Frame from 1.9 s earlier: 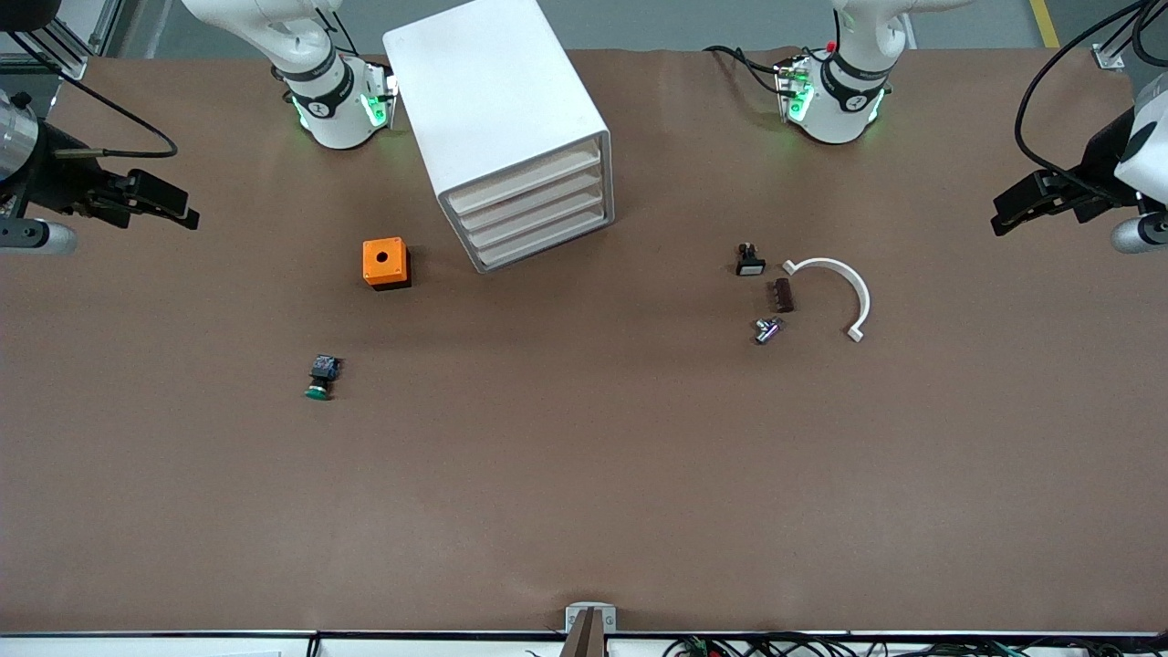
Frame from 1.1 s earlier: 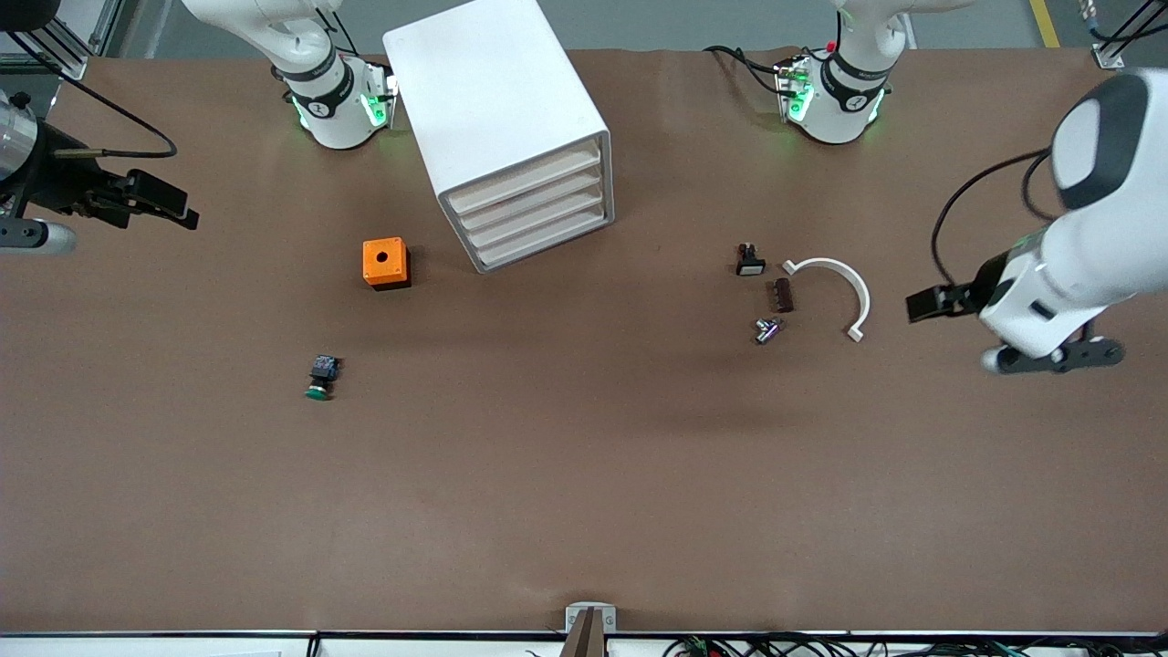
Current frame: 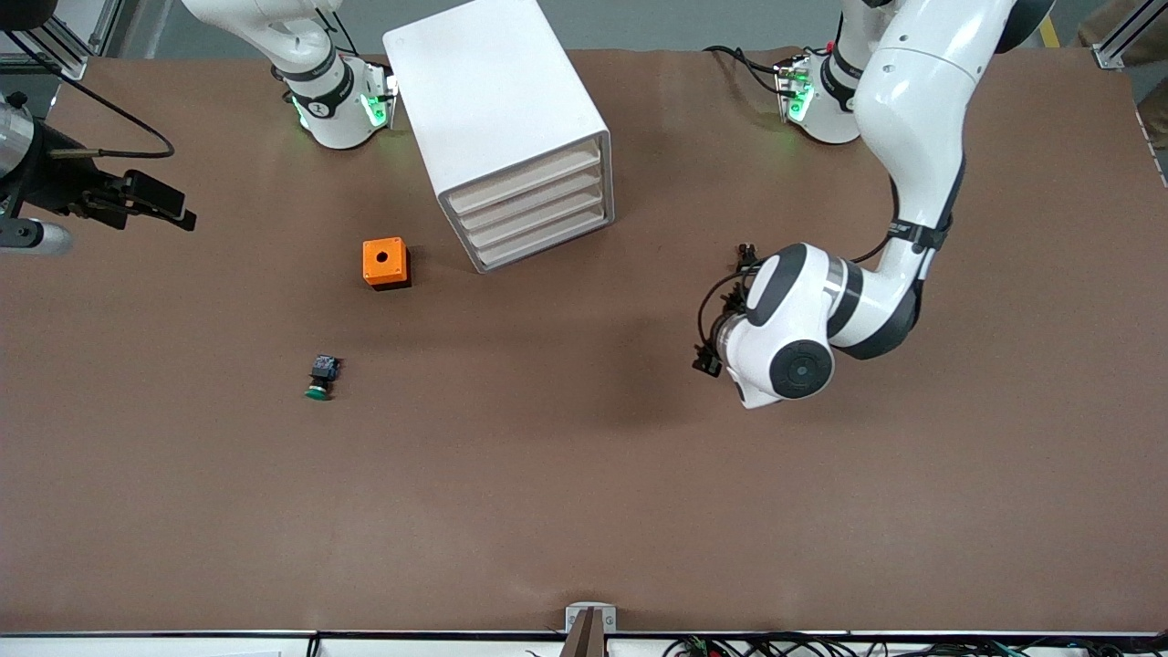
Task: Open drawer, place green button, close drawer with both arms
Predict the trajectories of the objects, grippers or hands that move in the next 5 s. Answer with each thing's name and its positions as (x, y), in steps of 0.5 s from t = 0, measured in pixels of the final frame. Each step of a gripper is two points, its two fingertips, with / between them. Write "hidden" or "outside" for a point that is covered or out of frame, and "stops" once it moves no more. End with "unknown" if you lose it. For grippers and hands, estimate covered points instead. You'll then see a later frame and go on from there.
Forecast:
white drawer: (513, 172) (513, 172) (513, 172) (513, 172) (513, 172) (513, 172) (513, 172) (526, 198) (545, 232) (551, 249) (553, 256)
robot's left gripper: (700, 345)/(723, 299) (628, 283)/(636, 239) (593, 250)/(584, 215) (567, 237)/(559, 210) (556, 234)/(549, 209) (546, 224)/(541, 204) (543, 218)/(541, 212) (556, 250)/(555, 245) (578, 285)/(577, 280) (590, 300)/(589, 294) (616, 342)/(613, 308)
robot's right gripper: (128, 222)/(192, 224) (128, 223)/(191, 224) (127, 222)/(191, 223) (128, 222)/(192, 223) (124, 226)/(189, 227) (126, 230)/(193, 229) (121, 233)/(190, 233) (116, 236)/(187, 237) (191, 307)/(256, 306) (245, 360)/(302, 358) (279, 366)/(329, 368)

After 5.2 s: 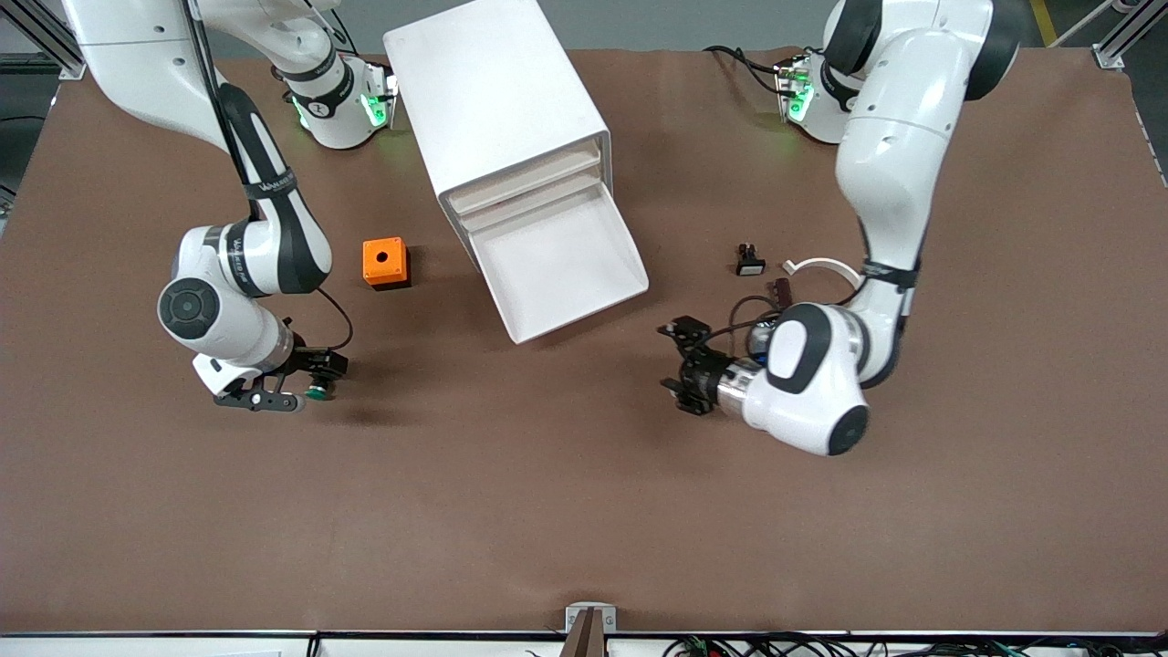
green push button: (323, 376) (323, 376) (337, 367) (351, 357) (389, 337) (503, 289) (539, 301) (569, 286) (569, 280) stops
robot's left gripper: (661, 376)/(657, 328) (787, 410)/(802, 355) (888, 369)/(933, 322) (975, 331)/(1039, 296) (1001, 279)/(1067, 251) (968, 256)/(1038, 240) (960, 251)/(1028, 236) (940, 249)/(1009, 237) (937, 247)/(1006, 235) (928, 252)/(997, 242) (838, 331)/(899, 320)
robot's right gripper: (286, 367)/(335, 371) (293, 369)/(340, 374) (309, 371)/(340, 375) (320, 370)/(339, 373) (370, 317)/(391, 326) (500, 268)/(516, 285) (538, 282)/(547, 303) (565, 263)/(575, 282) (570, 260)/(580, 279) (567, 244)/(590, 283) (490, 200)/(526, 251)

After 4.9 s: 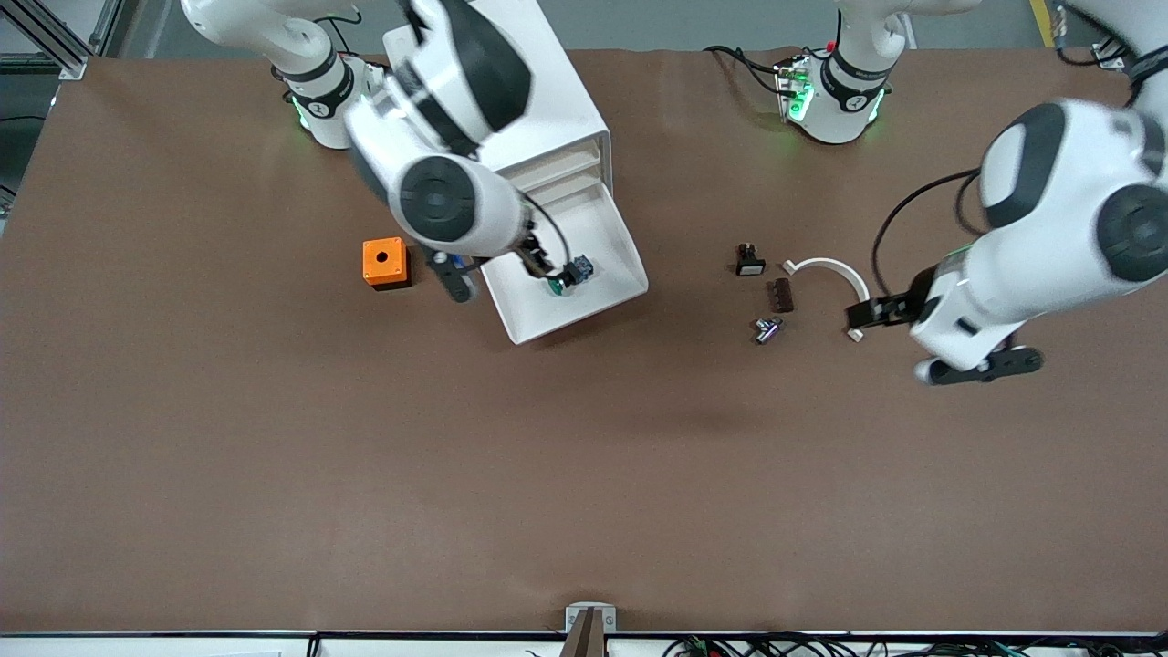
white drawer: (553, 256) (553, 256) (553, 256) (546, 243) (532, 212) (516, 177) stops
robot's left gripper: (856, 321)/(918, 312) (720, 356)/(771, 335) (630, 360)/(672, 334) (581, 322)/(622, 301) (549, 280)/(590, 262) (532, 254)/(573, 235) (527, 242)/(567, 225) (542, 265)/(581, 245) (625, 352)/(669, 328) (770, 382)/(821, 353) (921, 326)/(984, 301)
robot's right gripper: (508, 202)/(541, 252) (336, 192)/(392, 233) (210, 212)/(272, 230) (167, 278)/(226, 280) (168, 255)/(229, 254) (166, 238)/(230, 233) stops

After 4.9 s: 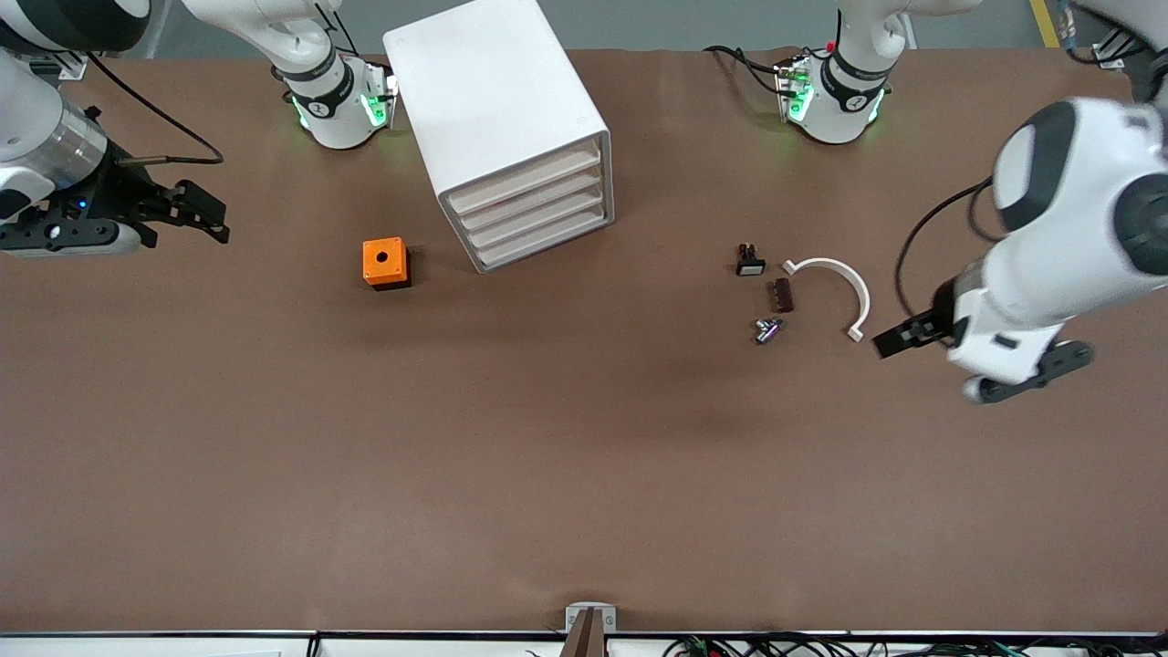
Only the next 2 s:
robot's left gripper: (883, 347)/(943, 321) (957, 280)/(1028, 263) (988, 230)/(1061, 212) (1001, 200)/(1075, 184) (964, 207)/(1037, 195)
robot's right gripper: (158, 241)/(224, 237) (160, 241)/(226, 237) (157, 239)/(223, 235) (131, 230)/(198, 229) (98, 215)/(167, 217)

